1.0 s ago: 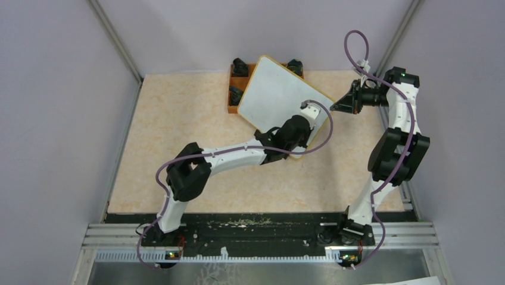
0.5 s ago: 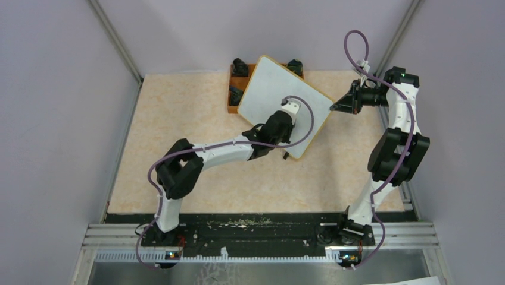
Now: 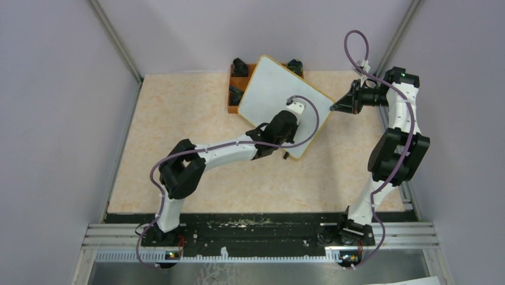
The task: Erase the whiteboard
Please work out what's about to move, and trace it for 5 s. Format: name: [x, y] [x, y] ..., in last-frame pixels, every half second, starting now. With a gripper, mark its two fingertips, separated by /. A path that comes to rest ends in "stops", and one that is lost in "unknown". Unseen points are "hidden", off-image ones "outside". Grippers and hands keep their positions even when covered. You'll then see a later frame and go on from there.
robot's left gripper: [293, 128]/[295, 129] [311, 138]/[313, 139] [289, 126]/[291, 127] [282, 123]/[284, 124] [274, 115]/[277, 116] [231, 117]/[237, 118] [214, 149]/[221, 150] [216, 157]/[224, 158] [215, 158]/[227, 159] [214, 159]/[227, 160] [211, 160]/[231, 162]
robot's right gripper: [330, 108]/[330, 108] [330, 108]/[330, 108] [330, 108]/[330, 108] [330, 109]/[330, 108] [330, 109]/[330, 109] [329, 109]/[329, 109] [329, 110]/[329, 109] [330, 111]/[330, 111] [330, 111]/[330, 111] [326, 119]/[330, 114] [340, 121]/[351, 114]

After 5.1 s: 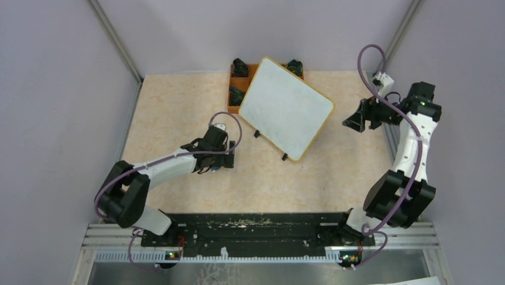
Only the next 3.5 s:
robot's left gripper: [210, 160]/[231, 162] [212, 156]/[232, 157] [211, 164]/[231, 165] [212, 162]/[233, 163] [213, 155]/[234, 155] [211, 153]/[232, 152] [208, 151]/[229, 150] [206, 152]/[227, 151]
robot's right gripper: [343, 122]/[354, 115] [347, 130]/[366, 126] [356, 131]/[375, 132] [361, 133]/[380, 135] [354, 138]/[373, 140] [352, 141]/[370, 142] stops

